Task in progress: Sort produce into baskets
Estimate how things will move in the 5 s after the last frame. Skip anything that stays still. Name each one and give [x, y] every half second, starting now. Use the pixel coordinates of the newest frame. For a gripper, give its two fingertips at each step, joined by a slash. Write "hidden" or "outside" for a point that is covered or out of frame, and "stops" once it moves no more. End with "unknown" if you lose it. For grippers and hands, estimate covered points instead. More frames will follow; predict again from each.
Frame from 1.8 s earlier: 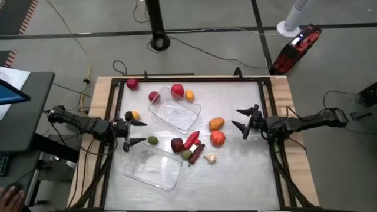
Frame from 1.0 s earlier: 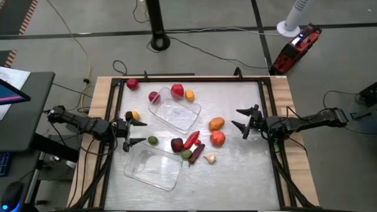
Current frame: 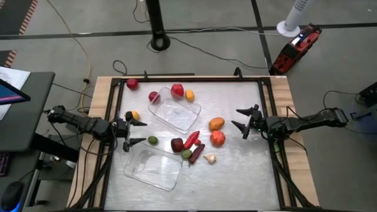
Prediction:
robot's left gripper: [147, 126]/[146, 139] [147, 126]/[146, 139] [147, 128]/[146, 140] [147, 125]/[145, 137] [145, 123]/[143, 135] [143, 116]/[142, 129] [142, 114]/[142, 126] [144, 117]/[144, 129] [141, 112]/[142, 124] [135, 100]/[138, 111] [141, 113]/[140, 127]
robot's right gripper: [231, 121]/[236, 110] [231, 121]/[236, 110] [231, 120]/[236, 111] [233, 113]/[239, 106] [235, 106]/[242, 100] [232, 109]/[236, 102] [221, 114]/[226, 104] [212, 118]/[217, 107] [208, 115]/[214, 104] [206, 110]/[212, 97] [205, 111]/[211, 98]

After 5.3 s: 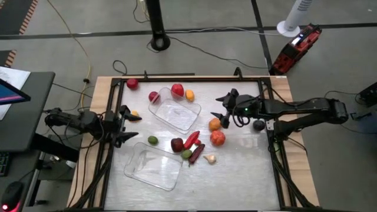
robot's left gripper: [142, 120]/[139, 133] [144, 122]/[143, 136] [144, 121]/[143, 135] [141, 119]/[141, 133] [140, 118]/[140, 131] [140, 119]/[139, 133] [140, 120]/[138, 134] [140, 124]/[137, 138] [137, 122]/[134, 136] [141, 121]/[139, 134] [150, 126]/[148, 139]
robot's right gripper: [211, 113]/[216, 100] [215, 114]/[220, 101] [216, 115]/[221, 104] [218, 114]/[221, 104] [220, 125]/[222, 112] [218, 131]/[221, 118] [217, 142]/[218, 128] [216, 142]/[217, 129] [216, 143]/[215, 129] [219, 146]/[219, 131] [215, 146]/[216, 133]

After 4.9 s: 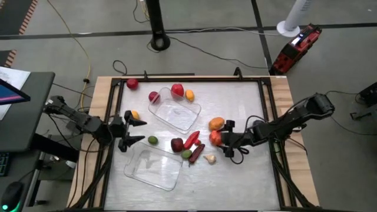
small orange pumpkin: [217, 138] [216, 138] [210, 141] [196, 149] [176, 161] [169, 164] stops
orange-brown potato: [216, 124] [216, 124] [216, 124] [216, 124] [216, 124] [216, 124] [216, 124] [211, 128] [205, 132] [194, 141] [175, 162]
robot's left gripper: [147, 124]/[146, 137] [154, 131]/[153, 144] [157, 134]/[155, 148] stops
robot's right gripper: [216, 146]/[217, 132] [215, 145]/[216, 134] [211, 146]/[211, 135] [194, 158]/[192, 145] [175, 166]/[172, 152] [196, 153]/[196, 137] [213, 128]/[215, 114] [218, 131]/[219, 119] [212, 131]/[212, 125] [198, 142]/[198, 134] [179, 163]/[176, 154]

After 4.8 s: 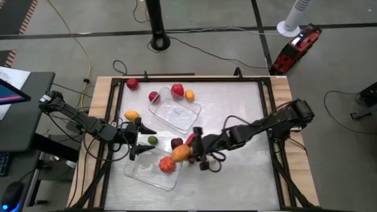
orange-brown potato: [181, 153] [164, 179] [155, 177] stops
robot's left gripper: [157, 134]/[155, 147] [153, 135]/[153, 147] [140, 121]/[145, 130] [136, 114]/[144, 122] [130, 112]/[135, 123] [129, 113]/[130, 121] [130, 114]/[131, 120] [131, 113]/[132, 119] [132, 110]/[132, 121] [132, 110]/[132, 118] [132, 113]/[133, 120]
robot's right gripper: [185, 158]/[183, 149] [179, 160]/[176, 148] [195, 147]/[194, 135] [202, 149]/[201, 137] stops

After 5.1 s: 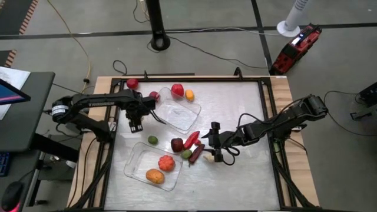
yellow lemon: hidden hidden [154, 145] [160, 138] [166, 115] [166, 110] [163, 110] stops
robot's left gripper: [134, 118]/[136, 125] [147, 128]/[147, 136] [152, 145]/[152, 153] [157, 139]/[157, 148] [164, 105]/[167, 114] [161, 96]/[166, 107] [145, 81]/[152, 88] [133, 79]/[141, 84] [129, 80]/[140, 86] [129, 81]/[138, 86] [132, 82]/[141, 87]

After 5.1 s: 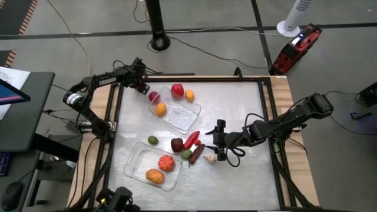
round dark red fruit: [138, 85] [143, 88] [142, 91] [141, 91] [140, 92] [139, 92] [140, 89] [153, 92] [168, 110] [186, 122] [184, 122]
robot's left gripper: [133, 83]/[141, 88] [138, 89]/[143, 93] [135, 93]/[140, 97] [136, 83]/[144, 88] [134, 86]/[145, 92] [133, 90]/[143, 96] [135, 86]/[142, 91] [150, 87]/[156, 93] [159, 96]/[164, 106] [145, 86]/[153, 97] [140, 91]/[143, 102]

